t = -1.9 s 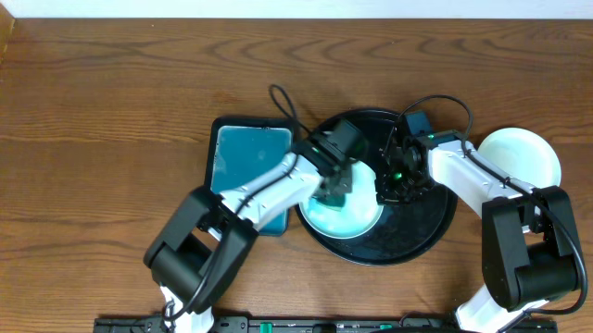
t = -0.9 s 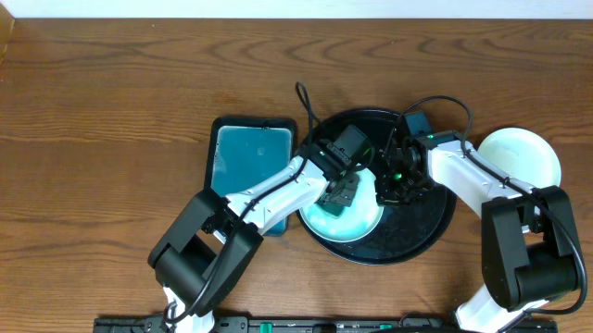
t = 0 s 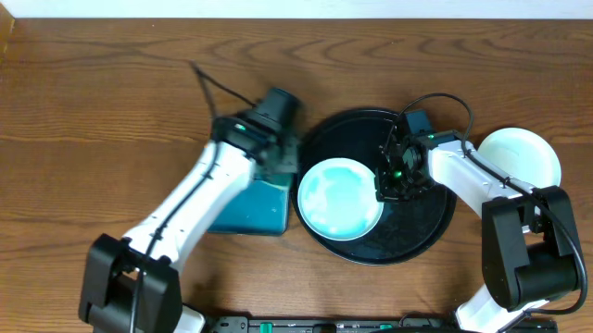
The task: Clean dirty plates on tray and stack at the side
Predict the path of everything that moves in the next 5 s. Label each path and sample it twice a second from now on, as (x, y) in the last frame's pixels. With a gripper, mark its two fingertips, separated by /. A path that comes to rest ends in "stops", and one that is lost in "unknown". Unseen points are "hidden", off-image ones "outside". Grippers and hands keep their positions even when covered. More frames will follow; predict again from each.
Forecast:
pale green plate: (340, 199) (344, 191) (352, 182) (360, 191) (375, 187) (397, 156) (399, 147) (401, 142) hidden (412, 126) (413, 125)
green and yellow sponge: (276, 172) (245, 174) (245, 177) (245, 177) (245, 176) (246, 176) (251, 176) (252, 174) stops
robot's left gripper: (271, 158)/(274, 158) (240, 166)/(242, 165) (240, 166)/(242, 166) (240, 166)/(242, 166) (240, 166)/(242, 166) (241, 164)/(243, 164) (248, 168)/(250, 168) (240, 169)/(260, 169) (231, 162)/(259, 162) stops
robot's right gripper: (378, 198)/(378, 198) (373, 196)/(373, 196) (386, 198)/(386, 198) (397, 188)/(397, 188) (407, 191)/(407, 191) (444, 156)/(444, 156) (440, 140)/(440, 140) (437, 130)/(437, 130) (446, 125)/(446, 125) (431, 109)/(431, 109) (436, 102)/(436, 102)

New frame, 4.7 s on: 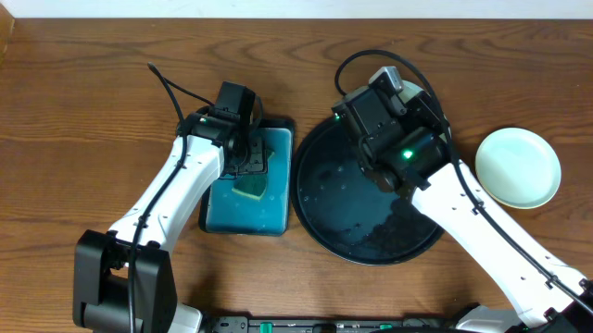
pale green plate: (412, 126) (413, 125) (415, 124) (412, 133) (446, 147) (480, 173) (491, 184) stops
robot's left gripper: (231, 163)/(259, 163) (231, 162)/(259, 162) (231, 162)/(259, 162) (231, 162)/(259, 162) (231, 162)/(259, 162) (231, 162)/(259, 162) (231, 162)/(259, 162) (218, 153)/(250, 151) (192, 155)/(225, 149) (190, 161)/(226, 155) (184, 189)/(222, 183)
robot's right gripper: (434, 103)/(434, 103) (436, 101)/(436, 101) (436, 101)/(436, 101) (433, 119)/(433, 119) (487, 161)/(487, 161) (523, 212)/(523, 212) (513, 204)/(525, 227) (515, 209)/(531, 239) (489, 171)/(520, 192) (429, 173)/(475, 178) (431, 185)/(480, 185)

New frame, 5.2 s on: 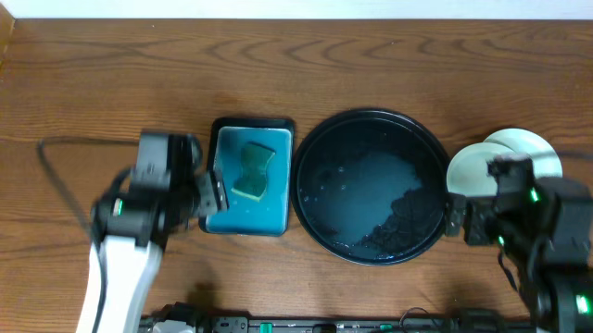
robot's left gripper: (180, 193)/(219, 187) (169, 211)/(216, 206) stops
robot's right gripper: (442, 195)/(495, 193) (451, 221)/(508, 220) (450, 225)/(507, 224) (451, 226)/(508, 225) (454, 224)/(514, 219) (440, 215)/(497, 205) (439, 215)/(496, 205) (432, 213)/(487, 202) stops

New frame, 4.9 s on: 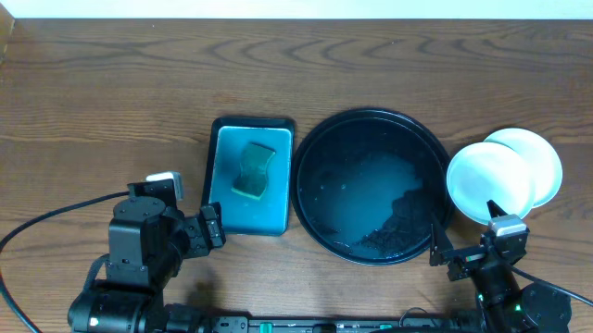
robot's left gripper: (169, 211)/(217, 206) (169, 211)/(217, 206) (169, 211)/(217, 206) (169, 211)/(217, 206) (169, 211)/(217, 206) (169, 211)/(217, 206) (168, 211)/(216, 208) (171, 198)/(216, 197) (167, 189)/(213, 189) stops
robot's right gripper: (431, 215)/(485, 204) (431, 215)/(485, 203) (424, 200)/(476, 189) (426, 192)/(475, 186) stops

